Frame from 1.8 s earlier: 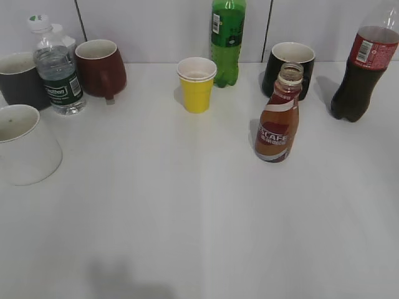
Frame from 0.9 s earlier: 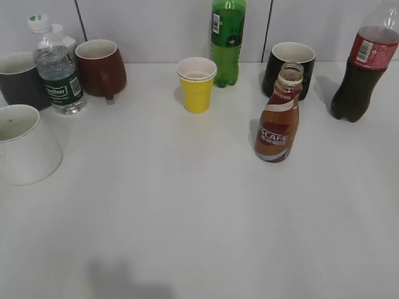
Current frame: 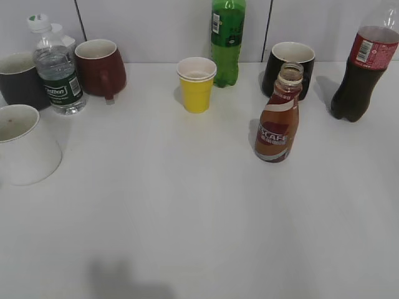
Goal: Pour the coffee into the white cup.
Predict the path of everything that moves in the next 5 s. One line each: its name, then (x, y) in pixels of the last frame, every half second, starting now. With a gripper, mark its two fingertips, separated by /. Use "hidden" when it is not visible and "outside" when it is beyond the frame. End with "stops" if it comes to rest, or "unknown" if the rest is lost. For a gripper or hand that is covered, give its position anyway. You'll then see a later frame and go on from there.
white mug: (24, 145) (24, 145) (24, 145) (24, 145) (24, 145) (24, 144) (22, 142) (24, 138) (26, 134) (29, 131) (31, 130)
robot's left gripper: outside outside outside outside outside outside outside outside outside outside/(5, 119) outside/(3, 115)

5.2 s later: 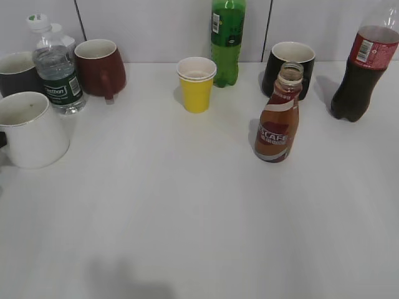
white mug: (31, 130) (40, 133) (45, 138) (47, 135) (67, 135) (86, 136) (102, 136) stops
robot's left gripper: outside/(2, 115) (13, 116)/(16, 117) (19, 118)/(22, 119) (19, 110)/(21, 110) (60, 86)/(62, 87) (102, 97)/(103, 98) (104, 102)/(104, 103) stops
robot's right gripper: outside outside outside outside outside outside outside outside (366, 91)/outside (298, 154)/(332, 139) (264, 146)/(295, 132)

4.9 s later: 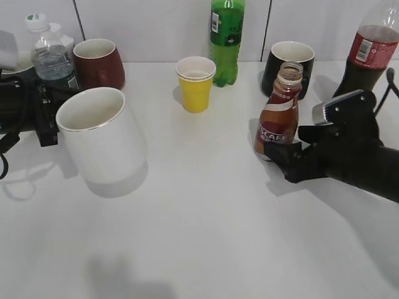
white mug: (102, 135) (102, 135) (102, 135) (139, 143) (179, 132) (201, 116) (216, 110) (224, 119) (231, 126) stops
brown Nescafe coffee bottle: (279, 115) (278, 114) (277, 113) (292, 78) (293, 48) (288, 13) (289, 7) (289, 10) (290, 13) (291, 15) (293, 18)
robot's left gripper: (104, 100)/(105, 102) (104, 100)/(105, 102) (104, 100)/(105, 102) (136, 110)/(136, 112) (186, 95)/(187, 97) (192, 77)/(194, 79) (212, 76)/(214, 77) (223, 87)/(224, 89) stops
robot's right gripper: (267, 149)/(299, 135) (251, 132)/(276, 118) (252, 130)/(274, 117) (261, 105)/(285, 86) (280, 71)/(301, 38) (270, 31)/outside (271, 26)/outside (274, 28)/outside (277, 29)/outside stops

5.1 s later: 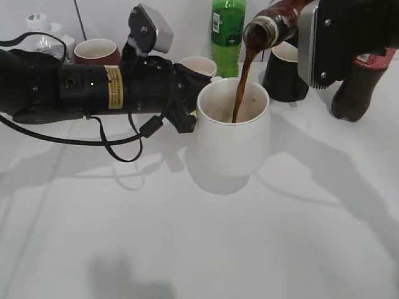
white mug: (233, 126) (233, 126) (234, 127) (234, 127) (235, 127) (235, 127) (234, 127) (233, 125) (231, 124) (179, 109) (121, 105)
brown Nescafe coffee bottle: (293, 19) (295, 18) (295, 16) (294, 15) (294, 14) (293, 14) (292, 11) (287, 7) (282, 2) (277, 4) (276, 5)
robot's left gripper: (226, 87)/(227, 89) (226, 87)/(227, 89) (226, 88)/(227, 90) (228, 86)/(229, 88) (230, 85)/(231, 87) (230, 85)/(231, 87) (230, 86)/(232, 88) (231, 85)/(232, 87) (227, 83)/(228, 85) (179, 63)/(181, 65) (104, 70)/(106, 71)
robot's right gripper: (280, 28)/outside (281, 28)/outside (281, 28)/outside (282, 28)/outside (282, 28)/outside (282, 27)/outside (282, 27)/outside (279, 26)/outside (257, 14)/outside (252, 4)/outside (252, 4)/outside

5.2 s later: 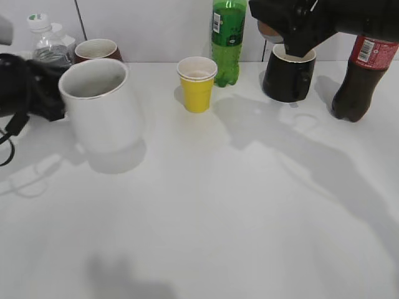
white mug: (102, 106) (80, 111) (66, 114) (66, 120) stops
brown Nescafe coffee bottle: (276, 5) (276, 4) (277, 2) (278, 0) (278, 0) (279, 0) (280, 1) (281, 1) (287, 23) (297, 57) (290, 76)
robot's left gripper: (88, 75)/(90, 76) (51, 92)/(53, 93) (36, 94)/(38, 95) (36, 103)/(39, 103) (33, 107)/(35, 108) (32, 108)/(36, 109) (25, 111)/(37, 113) (17, 111)/(30, 113) outside outside outside
robot's right gripper: (252, 4)/outside (252, 4)/outside outside outside outside outside outside outside (283, 3)/outside (272, 68)/(301, 58) (255, 111)/(281, 103)

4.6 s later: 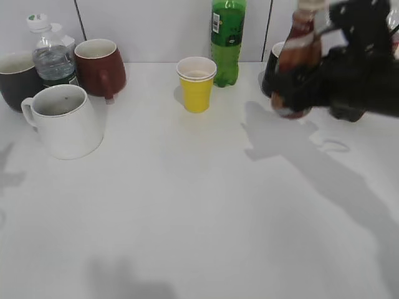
brown Nescafe coffee bottle: (298, 61) (289, 78) (280, 95) (278, 100) stops
robot's right gripper: (268, 80)/(296, 69) (256, 110)/(282, 102) (253, 114)/(279, 105) (259, 127)/(291, 117) (285, 137)/(320, 129) (364, 122)/outside outside outside stops

